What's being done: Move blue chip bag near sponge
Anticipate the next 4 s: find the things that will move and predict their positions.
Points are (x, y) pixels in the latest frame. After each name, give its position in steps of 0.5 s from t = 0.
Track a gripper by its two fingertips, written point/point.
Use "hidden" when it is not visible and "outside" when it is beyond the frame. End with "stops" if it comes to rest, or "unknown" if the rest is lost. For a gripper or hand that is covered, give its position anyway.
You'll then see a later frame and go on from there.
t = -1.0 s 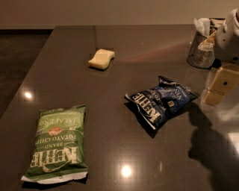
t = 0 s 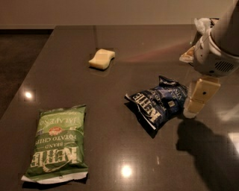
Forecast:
blue chip bag: (160, 104) (160, 103) (160, 101) (158, 96) (151, 84) (145, 72) (139, 65) (132, 62) (126, 58)
robot gripper: (189, 116)/(180, 59) (177, 111)/(171, 70) (164, 107)/(161, 80) (154, 99)/(153, 84) (147, 85)/(146, 73) (140, 71)/(139, 63) (133, 64)/(133, 57) (127, 60)/(127, 53) (121, 56)/(121, 50)

